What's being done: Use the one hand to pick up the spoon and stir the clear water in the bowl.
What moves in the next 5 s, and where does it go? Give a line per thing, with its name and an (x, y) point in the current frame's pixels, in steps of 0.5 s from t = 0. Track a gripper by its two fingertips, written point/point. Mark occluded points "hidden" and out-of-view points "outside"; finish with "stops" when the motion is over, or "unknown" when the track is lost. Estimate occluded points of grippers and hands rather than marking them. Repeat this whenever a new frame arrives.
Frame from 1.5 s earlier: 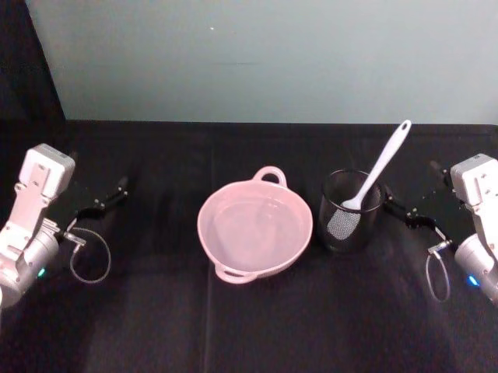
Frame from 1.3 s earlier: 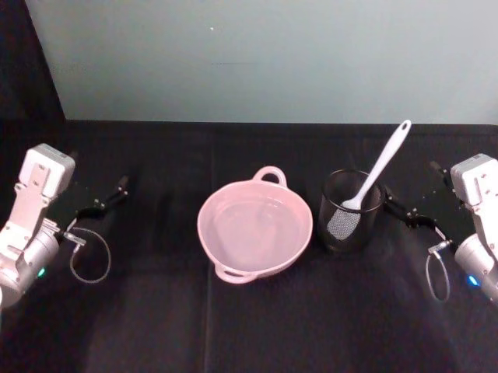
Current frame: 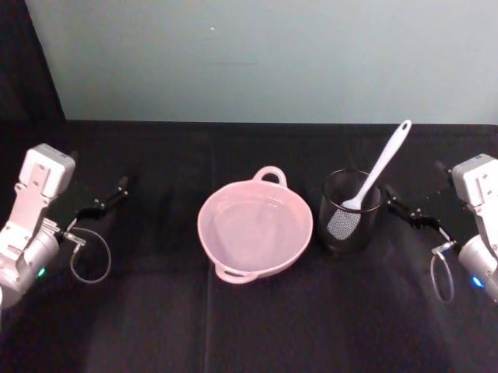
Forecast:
white silicone spatula spoon: (368, 184) (368, 184) (368, 184) (368, 184) (368, 184) (368, 184) (368, 184) (369, 181) (374, 164) (380, 132) (341, 104)
robot's right gripper: (389, 191)/(434, 167) (420, 190)/(471, 169) (418, 171)/(458, 168) (395, 148)/(426, 154) (376, 142)/(406, 149) (371, 141)/(401, 148) (374, 141)/(398, 147) (383, 143)/(392, 146) (386, 136)/(390, 136) (390, 94)/(396, 92) (357, 56)/(362, 53)

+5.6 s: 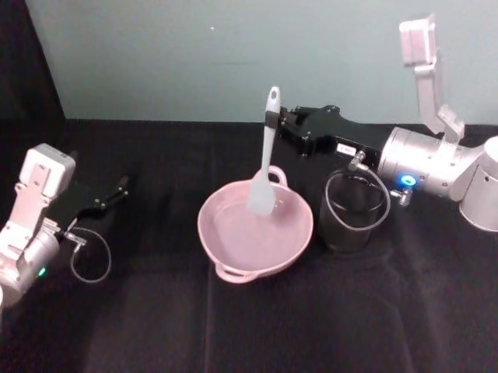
white silicone spatula spoon: (266, 155) (251, 187) (252, 171) (267, 166) (254, 190) (238, 176) (260, 167) (260, 184) (239, 183) (245, 163) (267, 165)
robot's right gripper: (267, 118)/(271, 115) (249, 156)/(253, 152) (243, 132)/(247, 128) (270, 137)/(275, 132) (250, 168)/(254, 163) (234, 148)/(238, 143) (260, 134)/(265, 129) (262, 161)/(266, 156) (234, 156)/(238, 152) (245, 131)/(250, 126) (273, 137)/(278, 132)

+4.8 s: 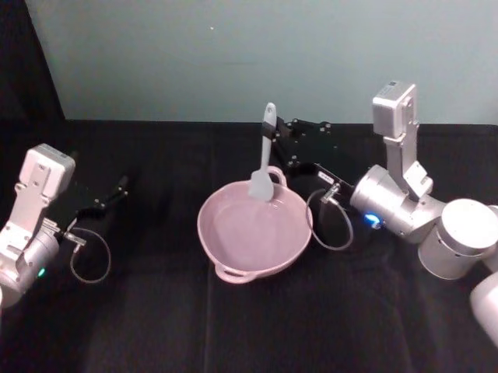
white silicone spatula spoon: (265, 155) (272, 180) (234, 199) (257, 176) (256, 173) (238, 183) (234, 189) (249, 189) (264, 188) (264, 186) (242, 184)
robot's right gripper: (265, 129)/(270, 124) (271, 153)/(275, 148) (235, 173)/(239, 167) (247, 147)/(252, 142) (274, 156)/(279, 150) (240, 179)/(245, 173) (237, 152)/(242, 148) (268, 145)/(273, 140) (275, 162)/(280, 157) (277, 159)/(282, 154) (244, 161)/(249, 156)

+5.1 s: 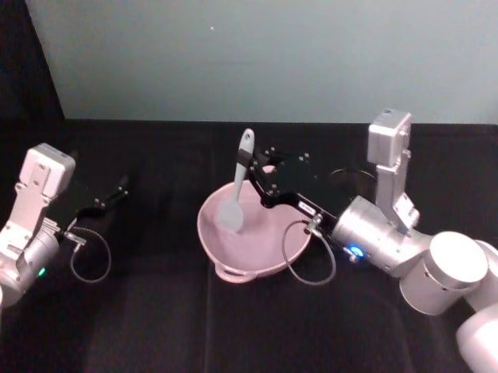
white silicone spatula spoon: (237, 183) (253, 187) (268, 190) (246, 203) (248, 180) (266, 175) (264, 181) (241, 185) (239, 185) (266, 178) (288, 173)
robot's right gripper: (240, 157)/(245, 152) (255, 140)/(260, 135) (274, 161)/(279, 156) (237, 183)/(242, 177) (229, 156)/(234, 151) (262, 144)/(268, 139) (266, 172)/(272, 166) (233, 182)/(238, 176) (236, 150)/(241, 146) (266, 147)/(272, 143) (290, 141)/(295, 137)

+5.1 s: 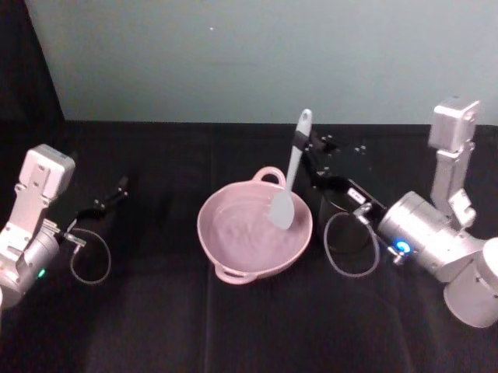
white silicone spatula spoon: (291, 173) (336, 148) (377, 135) (375, 154) (367, 170) (363, 182) (363, 185) stops
robot's right gripper: (296, 138)/(302, 135) (353, 103)/(358, 102) (412, 88)/(416, 88) (401, 111)/(405, 112) (387, 132)/(391, 132) (382, 142)/(385, 142) (382, 144)/(385, 144) (375, 142)/(387, 143) (369, 142)/(393, 144) (367, 149)/(396, 148) (373, 168)/(410, 153)

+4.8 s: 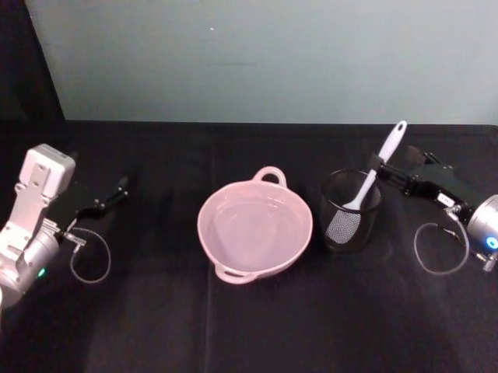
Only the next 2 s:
robot's right gripper: (371, 162)/(406, 152) (384, 176)/(424, 156) (427, 186)/(476, 162) (440, 191)/(491, 168) (439, 191)/(490, 168)

